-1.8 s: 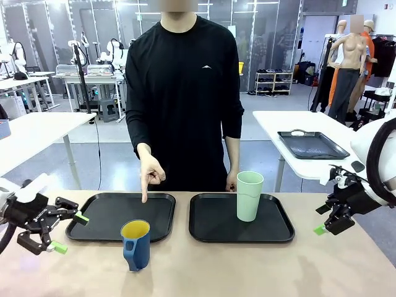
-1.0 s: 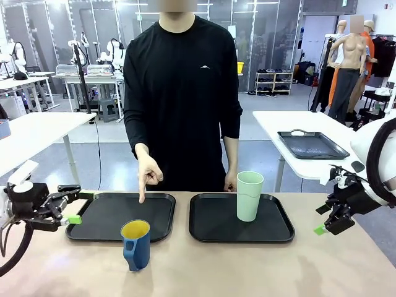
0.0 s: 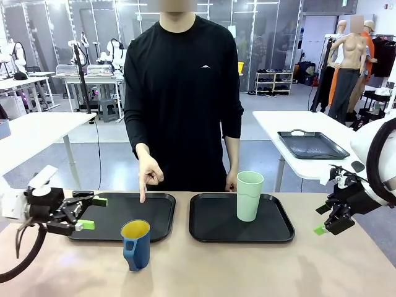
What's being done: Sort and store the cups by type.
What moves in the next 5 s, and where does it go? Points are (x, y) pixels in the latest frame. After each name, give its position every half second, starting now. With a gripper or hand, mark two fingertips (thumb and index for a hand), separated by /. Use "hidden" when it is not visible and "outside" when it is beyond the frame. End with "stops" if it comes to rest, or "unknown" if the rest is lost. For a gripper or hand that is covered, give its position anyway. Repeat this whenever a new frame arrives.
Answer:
blue mug with yellow interior: (136, 244) (136, 244) (136, 244) (136, 244) (136, 244) (136, 244) (136, 244) (138, 243) (137, 240) (126, 228) (114, 222)
hand on the left: (161, 181)/(142, 202) (163, 181)/(145, 202) (164, 181)/(146, 202) (164, 182)/(146, 203) (163, 182)/(145, 204) (163, 182)/(145, 203) (163, 181)/(145, 203) (162, 182)/(144, 204) (150, 186)/(145, 189) (145, 189)/(143, 191) (144, 188)/(143, 191)
robot's left gripper: (94, 225)/(106, 203) (115, 235)/(125, 213) (119, 244)/(130, 223) (123, 250)/(135, 229) (125, 253)/(137, 232) (132, 256)/(144, 235) (139, 257)/(151, 235) (146, 252)/(154, 240) (143, 251)/(153, 234) (132, 238)/(142, 221) (121, 232)/(132, 215)

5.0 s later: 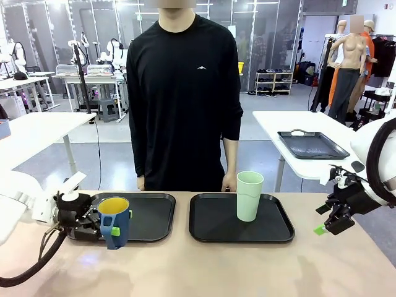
blue mug with yellow interior: (114, 222) (114, 223) (109, 208) (107, 194) (107, 187) (109, 189) (110, 191) (112, 194) (115, 197) (117, 199) (117, 200)
robot's left gripper: (121, 232)/(132, 215) (122, 233)/(133, 216) (118, 221)/(127, 205) (114, 200)/(120, 188) (115, 192)/(121, 181) (115, 192)/(121, 181) (117, 198)/(123, 186) (120, 202)/(125, 188) (123, 206)/(128, 193) stops

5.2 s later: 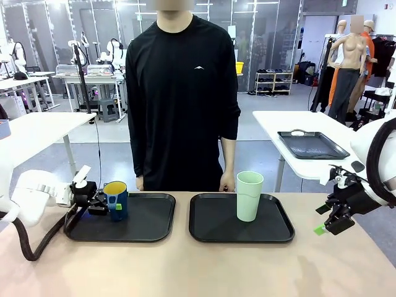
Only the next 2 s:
robot's left gripper: (123, 207)/(129, 194) (119, 210)/(127, 194) (116, 209)/(124, 194) (111, 209)/(118, 194) (98, 213)/(105, 197)

